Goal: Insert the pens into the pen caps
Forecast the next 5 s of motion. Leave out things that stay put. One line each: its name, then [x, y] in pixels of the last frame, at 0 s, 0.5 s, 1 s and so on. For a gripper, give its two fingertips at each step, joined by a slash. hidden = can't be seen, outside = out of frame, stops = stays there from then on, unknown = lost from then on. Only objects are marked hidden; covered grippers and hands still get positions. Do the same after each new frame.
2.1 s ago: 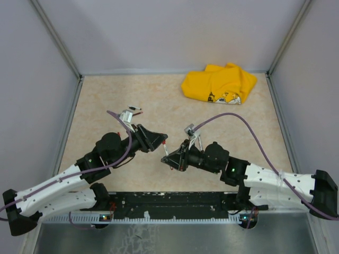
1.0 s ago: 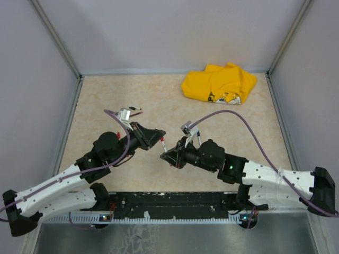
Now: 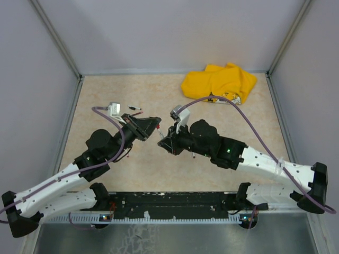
white marker with red end: [163, 139] [163, 134] [163, 131] [169, 141] [175, 146] [178, 146] [181, 145] [181, 146] stops
red marker cap: [157, 124] [156, 120] [155, 117] [161, 128] [170, 131] [175, 132] [177, 131] hidden hidden hidden hidden
robot's left gripper: [161, 120]/[162, 120] [161, 116]/[161, 116] [159, 113]/[160, 113] [165, 123]/[165, 124] [168, 135]/[172, 136] [164, 132]/[170, 133] [145, 123]/[152, 123] [131, 130]/[138, 130] [130, 133]/[138, 134] stops
robot's right gripper: [159, 141]/[160, 140] [159, 135]/[160, 134] [159, 132]/[160, 131] [163, 143]/[164, 142] [168, 148]/[169, 147] [182, 151]/[183, 151] [179, 149]/[181, 149] [182, 151]/[183, 151] stops

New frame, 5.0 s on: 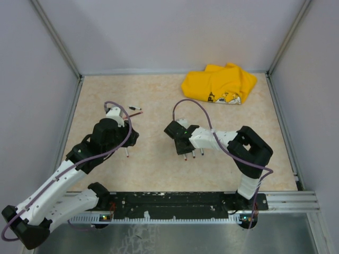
robot's left gripper: [130, 134]/[138, 134] [130, 134]/[138, 134] [131, 134]/[140, 134] [132, 122]/[141, 123] [128, 112]/[136, 113] [127, 116]/[134, 118] [128, 115]/[135, 117] [129, 114]/[135, 116] [131, 114]/[137, 116] [135, 115]/[138, 117] [141, 117]/[142, 118]
robot's right gripper: [182, 153]/[184, 152] [182, 153]/[184, 152] [178, 140]/[183, 139] [191, 151]/[195, 150] [194, 155]/[198, 153] [194, 157]/[199, 155] [193, 160]/[198, 158] [193, 162]/[197, 159] stops

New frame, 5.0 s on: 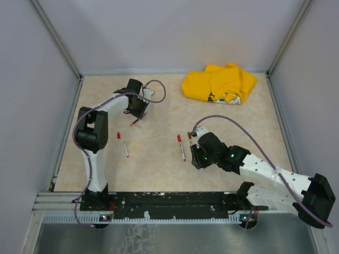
slim red pen: [138, 119] [143, 123] [145, 124] [146, 125] [146, 124] [146, 124] [152, 122] [159, 120] [173, 128] [184, 134] [188, 135]
robot's left gripper: [141, 117]/[142, 118] [149, 121]/[150, 122] [150, 120]/[153, 122] [143, 119]/[147, 122] [145, 123]/[147, 125] [147, 125]/[147, 125] [147, 120]/[147, 120] [161, 120]/[161, 120] [182, 133]/[182, 133] [185, 134]/[185, 134] [186, 136]/[186, 136]
robot's right gripper: [192, 163]/[197, 160] [193, 161]/[197, 159] [194, 158]/[199, 156] [194, 159]/[199, 157] [194, 160]/[198, 157] [194, 160]/[198, 157] [194, 159]/[198, 157] [193, 150]/[198, 148] [187, 145]/[192, 144] [182, 143]/[186, 143] [182, 143]/[182, 143]

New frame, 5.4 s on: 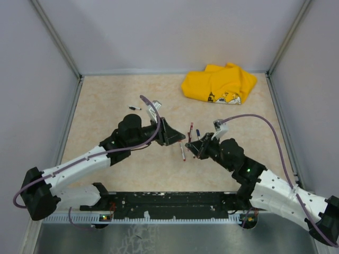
slim red pen: [190, 136] [189, 134] [180, 138] [176, 139] [177, 137] [177, 135] [172, 130] [168, 124] [167, 116] [168, 114] [169, 114]
robot's left gripper: [182, 135]/[185, 136] [171, 127]/[177, 131] [162, 121]/[170, 128] [163, 131]/[172, 139] [168, 138]/[173, 143] [171, 142]/[171, 142] [168, 143]/[168, 143] [162, 131]/[162, 131] [163, 126]/[163, 126] [164, 125]/[164, 125] [164, 125]/[166, 128]
robot's right gripper: [187, 144]/[188, 144] [191, 139]/[191, 139] [185, 139]/[185, 138] [182, 133]/[182, 132] [181, 132]/[181, 132] [181, 134]/[181, 132] [184, 134]/[187, 125] [179, 123]/[187, 117] [164, 119]/[168, 118] [164, 116]/[165, 116] [167, 114]/[167, 114]

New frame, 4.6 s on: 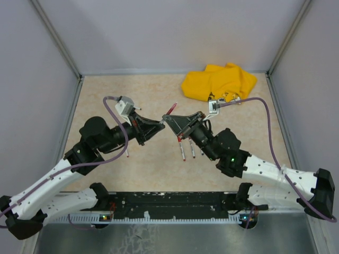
slim red pen: [168, 113] [169, 114] [170, 116] [171, 118] [172, 119] [172, 119] [171, 117] [176, 122] [186, 132] [197, 143] [204, 151]
robot's left gripper: [164, 125]/[164, 125] [164, 126]/[166, 129] [167, 130]/[167, 130] [168, 131]/[168, 131] [168, 133]/[168, 133] [168, 132]/[168, 132] [167, 129]/[167, 129] [166, 129]/[168, 132] [160, 134]/[165, 137] [143, 143]/[150, 143] [135, 143]/[145, 141]
robot's right gripper: [164, 115]/[165, 115] [169, 114]/[169, 114] [167, 120]/[167, 120] [163, 121]/[166, 120] [168, 118]/[169, 118] [166, 119]/[168, 119] [163, 123]/[164, 123] [167, 123]/[167, 123] [184, 137]/[184, 137] [201, 151]/[201, 151] [203, 155]/[203, 155]

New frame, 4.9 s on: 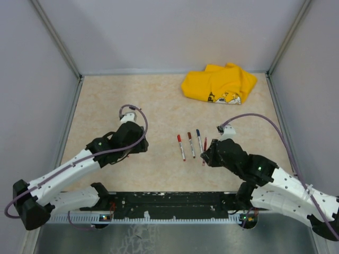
slim red pen: [204, 151] [203, 151] [204, 152] [203, 152] [202, 152] [203, 151] [204, 149] [200, 149] [190, 151] [183, 153] [178, 154]
clear pen cap: hidden hidden [143, 133] [143, 133] [143, 133] hidden hidden hidden [177, 131] stops
robot's left gripper: [137, 144]/[147, 143] [135, 136]/[144, 134] [139, 131]/[146, 129] [140, 133]/[144, 131] [142, 132]/[144, 132] [145, 138]/[146, 137] [172, 137]/[173, 137] [177, 131]/[177, 132] stops
robot's right gripper: [203, 155]/[204, 155] [203, 154]/[204, 154] [204, 155]/[204, 155] [203, 156]/[203, 155] [202, 155]/[203, 155] [203, 154]/[203, 154] [203, 151]/[204, 151] [198, 151]/[198, 151] [184, 153]/[184, 153] [179, 158]/[180, 157] [174, 156]/[174, 156]

